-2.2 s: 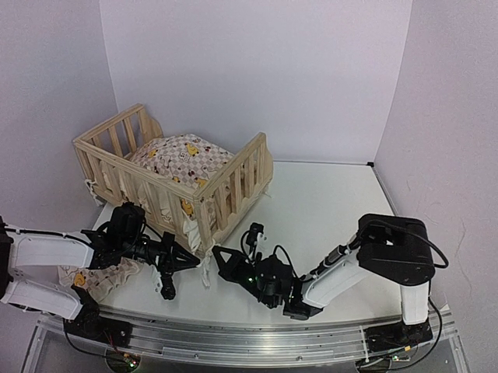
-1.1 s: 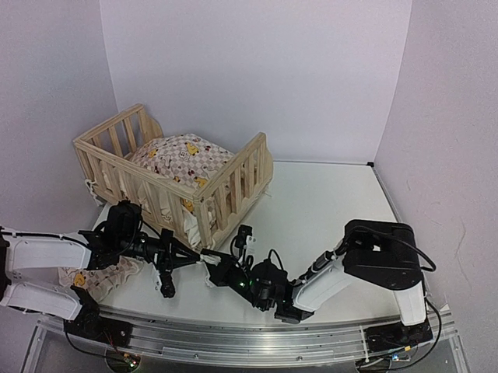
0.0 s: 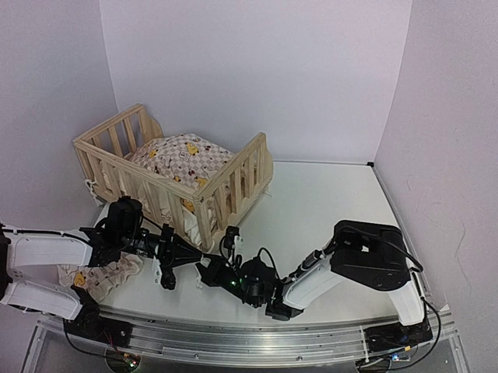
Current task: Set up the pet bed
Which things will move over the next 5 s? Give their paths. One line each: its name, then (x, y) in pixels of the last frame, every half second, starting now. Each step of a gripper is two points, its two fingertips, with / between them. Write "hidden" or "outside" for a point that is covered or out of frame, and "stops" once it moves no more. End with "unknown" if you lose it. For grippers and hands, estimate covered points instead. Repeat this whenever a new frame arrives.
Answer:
robot's left gripper: (201, 254)/(200, 257) (199, 239)/(195, 254) (187, 252)/(183, 266) (190, 253)/(188, 262) (190, 261)/(190, 261) (189, 262)/(189, 262) (187, 263)/(187, 263) (186, 264)/(186, 264) (186, 263)/(186, 263) (186, 263)/(186, 263) (177, 258)/(177, 258)
robot's right gripper: (194, 255)/(194, 255) (193, 259)/(193, 259) (194, 260)/(194, 260) (194, 260)/(194, 260) (194, 260)/(194, 260) (195, 260)/(196, 260) (196, 262)/(202, 263) (204, 275)/(215, 273) (192, 289)/(206, 280) (202, 279)/(208, 275) (214, 266)/(214, 266)

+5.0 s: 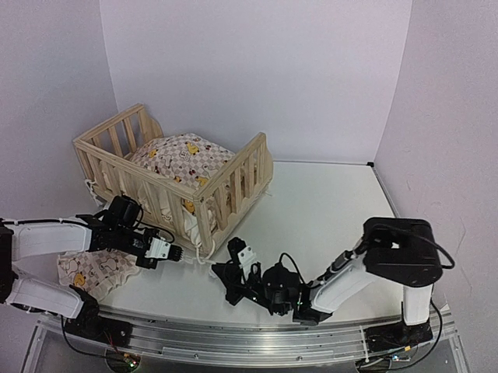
robot's left gripper: (177, 258)/(177, 258) (170, 259)/(170, 259) (188, 263)/(180, 281) (200, 260)/(198, 276) (195, 271)/(206, 282) (186, 260)/(201, 271) (204, 262)/(206, 264) (202, 271)/(202, 271) (201, 271)/(201, 271) (198, 270)/(204, 276) (193, 261)/(192, 278)
robot's right gripper: (214, 266)/(214, 266) (245, 234)/(245, 234) (229, 244)/(230, 243) (225, 247)/(225, 247) (224, 246)/(225, 246) (224, 246)/(225, 246) (226, 247)/(226, 247) (242, 215)/(242, 215) (245, 221)/(245, 220) (235, 259)/(249, 251) (273, 189)/(300, 193)

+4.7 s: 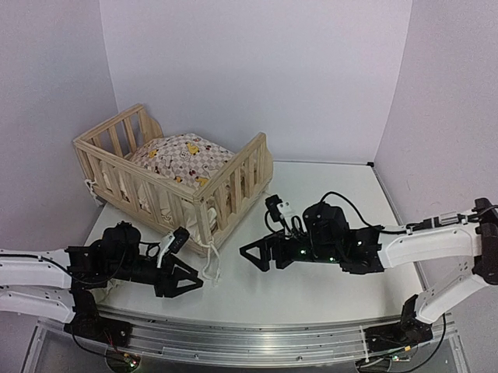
wooden pet bed frame: (178, 180) (178, 180) (178, 180) (178, 181) (179, 181) (180, 182) (193, 195) (208, 211) (224, 203) (230, 196) (228, 193)
checkered mattress with white ties: (180, 176) (180, 176) (180, 176) (180, 176) (181, 176) (181, 177) (196, 189) (213, 203) (226, 197) (232, 193) (233, 192)
robot's left gripper: (196, 274)/(201, 283) (186, 232)/(188, 251) (151, 128)/(165, 140) (85, 115)/(101, 119) (61, 148)/(78, 149) (73, 169)/(89, 169) (77, 160)/(92, 160) (110, 161)/(121, 163) (134, 144)/(144, 147) (159, 125)/(169, 129) (122, 103)/(133, 107)
robot's right gripper: (242, 250)/(265, 240) (287, 162)/(313, 170) (270, 156)/(288, 148) (261, 156)/(271, 146) (256, 150)/(265, 141) (254, 152)/(260, 145) (274, 172)/(281, 164) (306, 221)/(322, 201) (321, 232)/(336, 213) (319, 194)/(343, 188) (283, 178)/(302, 179)

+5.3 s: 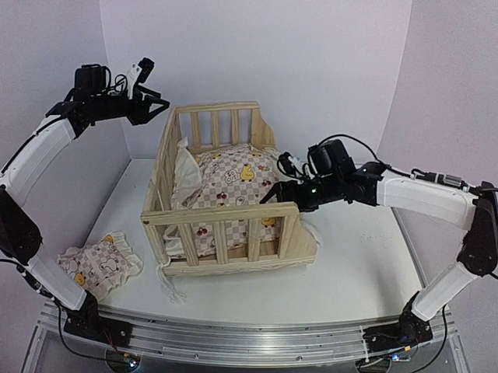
wooden pet bed frame: (223, 194) (215, 200) stops
checkered mattress with white ties: (230, 195) (224, 202) (223, 205) (221, 203) (218, 197) stops
robot's left gripper: (160, 97)/(168, 104) (192, 106)/(198, 115) (212, 119)/(216, 131) (245, 155)/(248, 170) (241, 170)/(245, 190) (247, 183)/(248, 193) (238, 175)/(238, 175) stops
robot's right gripper: (261, 205)/(281, 205) (237, 220)/(261, 217) (288, 249)/(304, 246) (280, 239)/(280, 239) (252, 185)/(252, 184) (247, 180)/(247, 180) (280, 186)/(290, 187) (267, 233)/(276, 229) (261, 231)/(269, 226) (267, 234)/(268, 233) (272, 201)/(272, 201)

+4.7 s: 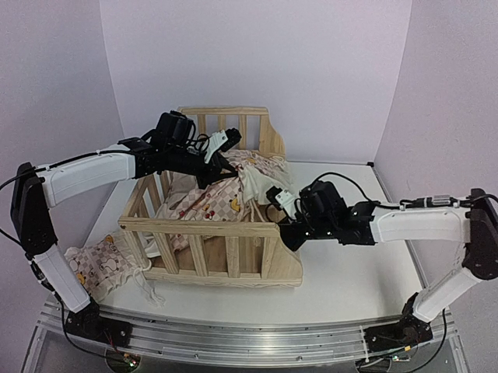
wooden pet bed frame: (212, 202) (212, 202) (212, 202) (212, 202) (212, 202) (212, 202) (211, 201) (210, 200) (207, 199) (205, 198) (202, 197)
checkered mattress with white ties: (216, 194) (217, 196) (219, 200) (220, 201) (223, 204) (222, 204) (221, 203) (220, 202) (218, 200) (215, 199) (213, 197)
robot's left gripper: (236, 173)/(236, 173) (237, 178)/(237, 178) (244, 191)/(244, 191) (248, 196)/(248, 197) (252, 180)/(251, 196) (247, 154)/(246, 175) (226, 163)/(218, 194) (245, 241)/(241, 261) (229, 219)/(231, 245) (204, 206)/(205, 222) (204, 250)/(203, 271)
robot's right gripper: (273, 230)/(273, 230) (272, 194)/(272, 194) (261, 201)/(262, 201) (256, 264)/(256, 264) (275, 277)/(275, 276) (265, 274)/(265, 274) (257, 266)/(257, 266) (248, 263)/(248, 263) (238, 257)/(238, 257) (224, 246)/(225, 246) (224, 243)/(225, 242)

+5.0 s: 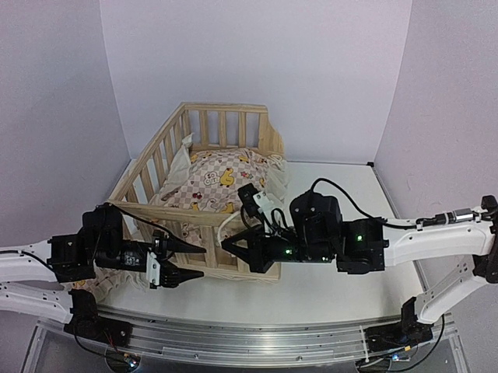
wooden pet bed frame: (202, 197) (202, 197) (202, 197) (202, 197) (202, 197) (202, 197) (204, 195) (214, 185) (212, 183) (209, 181) (205, 183)
checkered mattress with white ties: (213, 197) (213, 197) (213, 197) (213, 197) (212, 196) (213, 196) (214, 194) (221, 185) (218, 183) (216, 182) (214, 184)
robot's left gripper: (204, 251)/(202, 273) (207, 247)/(206, 266) (208, 236)/(208, 257) (209, 181)/(215, 217) (218, 184)/(221, 199) (219, 183)/(220, 183) (223, 169)/(223, 169) (224, 157)/(224, 157) (236, 160)/(236, 160) (245, 141)/(245, 141) (246, 146)/(246, 147)
robot's right gripper: (224, 244)/(224, 244) (235, 200)/(235, 200) (259, 178)/(259, 178) (228, 178)/(229, 177) (201, 189)/(201, 189) (223, 199)/(227, 197) (230, 291)/(238, 279) (273, 201)/(291, 202) (272, 177)/(282, 182) (274, 182)/(282, 187) (250, 217)/(258, 220)

